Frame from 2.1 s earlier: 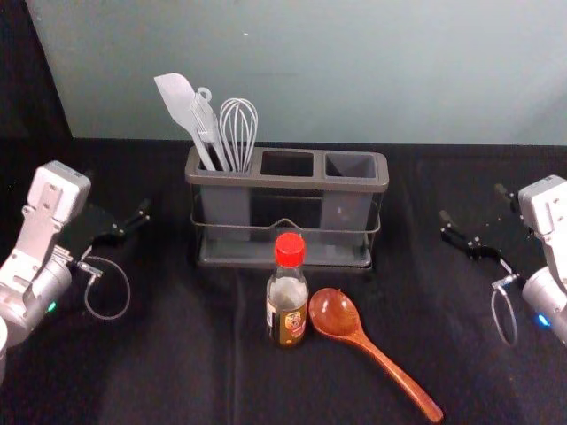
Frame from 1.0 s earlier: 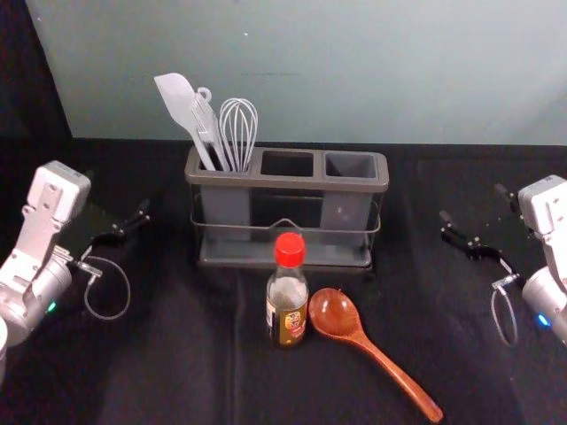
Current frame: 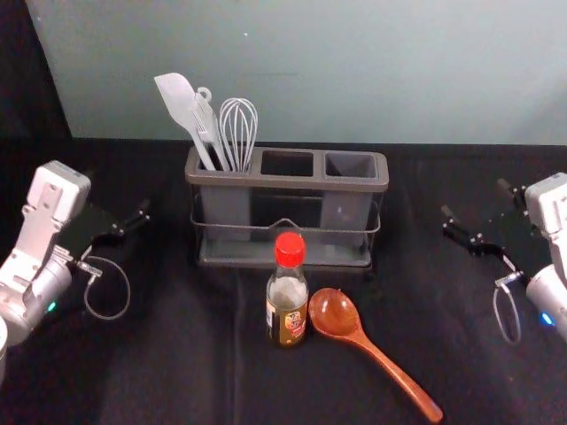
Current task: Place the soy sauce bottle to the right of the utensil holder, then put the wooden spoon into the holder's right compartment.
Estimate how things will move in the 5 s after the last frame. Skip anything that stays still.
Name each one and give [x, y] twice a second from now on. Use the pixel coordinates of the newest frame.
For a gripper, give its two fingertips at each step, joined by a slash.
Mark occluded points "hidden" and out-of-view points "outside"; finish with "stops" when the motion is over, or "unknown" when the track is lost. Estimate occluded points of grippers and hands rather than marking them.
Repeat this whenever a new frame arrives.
robot's right gripper: [446, 212]/[498, 185] [460, 200]/[517, 172] [460, 205]/[516, 174] [412, 241]/[458, 199] [349, 281]/[385, 232] [300, 297]/[332, 247] [279, 288]/[311, 239] [259, 272]/[291, 224] [252, 270]/[284, 222] [256, 263]/[280, 227] [264, 254]/[276, 235]

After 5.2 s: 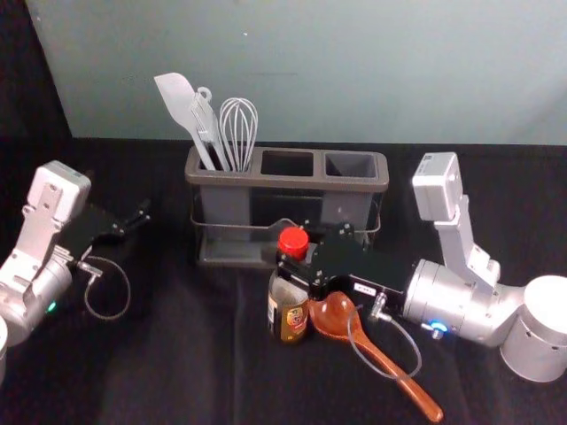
soy sauce bottle with red cap: [290, 288] [325, 267] [425, 253] [426, 227] [428, 202] [418, 199] [413, 200] [411, 202] stops
robot's right gripper: [264, 252]/[276, 233] [303, 227]/[317, 208] [412, 211]/[428, 195] [433, 180]/[450, 168] [420, 155]/[437, 145] [406, 157]/[422, 146] [400, 163]/[416, 151] [398, 165]/[413, 153] [395, 167]/[416, 151] [387, 174]/[427, 145] [389, 171]/[431, 140]

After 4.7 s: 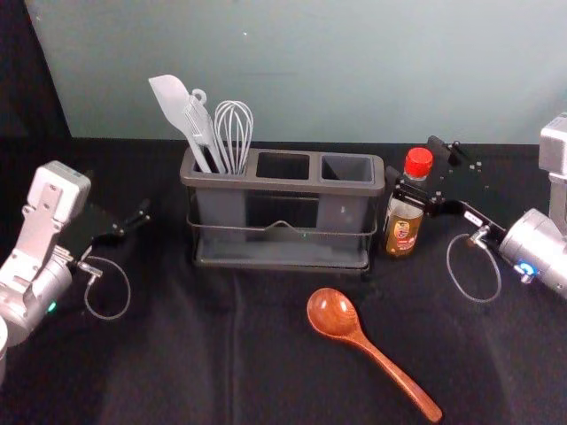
robot's right gripper: [387, 175]/[427, 144] [394, 161]/[436, 129] [395, 154]/[440, 116] [381, 187]/[421, 139] [334, 247]/[371, 199] [311, 288]/[349, 251] [306, 316]/[345, 283] [310, 326]/[349, 294] stops

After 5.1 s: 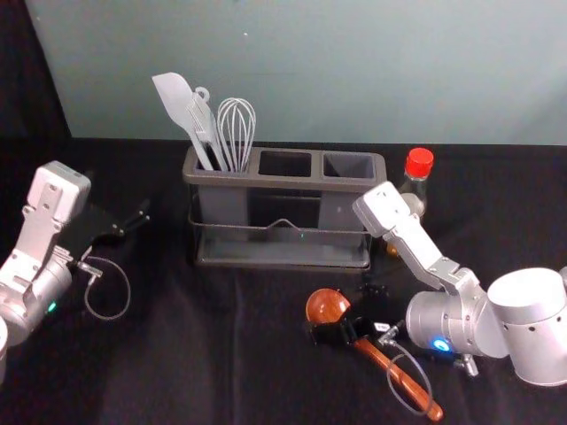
wooden spoon: [368, 350] [368, 350] [368, 350] [368, 350] [368, 336] [371, 268] [374, 200] [372, 140] [352, 116] [332, 92] [323, 85]
robot's right gripper: [308, 331]/[346, 297] [306, 333]/[344, 298] [306, 333]/[343, 298] [309, 330]/[340, 300] [308, 327]/[340, 297] [302, 289]/[335, 255] [317, 190]/[360, 155] [318, 88]/[367, 54] [289, 46]/[337, 15] [275, 47]/[319, 17] [269, 53]/[311, 24]

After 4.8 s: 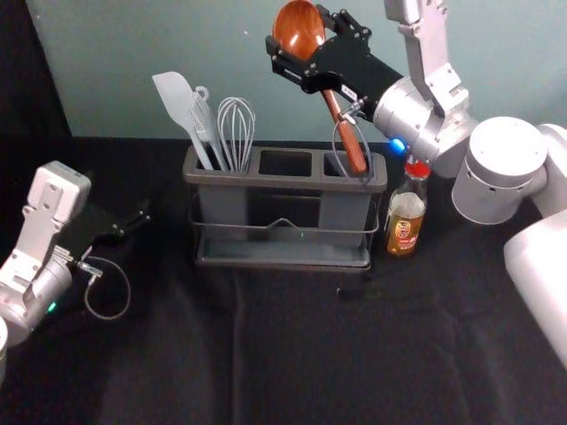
wooden spoon: [321, 78] [327, 96] [339, 108] [347, 125] [349, 141] [351, 155] [353, 170] [337, 169] stops
robot's right gripper: [269, 46]/[313, 16] [276, 67]/[319, 37] [293, 75]/[337, 43] [306, 91]/[350, 59] [323, 120]/[365, 88] [327, 137]/[369, 109] [326, 141]/[368, 114] [323, 143]/[373, 110] [330, 129]/[382, 96] [374, 108]/[438, 78] [443, 150]/[518, 128]

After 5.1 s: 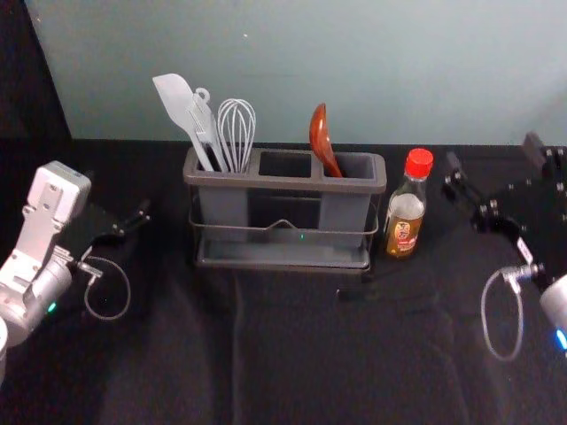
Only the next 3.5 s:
robot's right gripper: [449, 162]/[525, 141] [456, 227]/[523, 214] [440, 255]/[500, 240] [435, 261]/[494, 246] stops

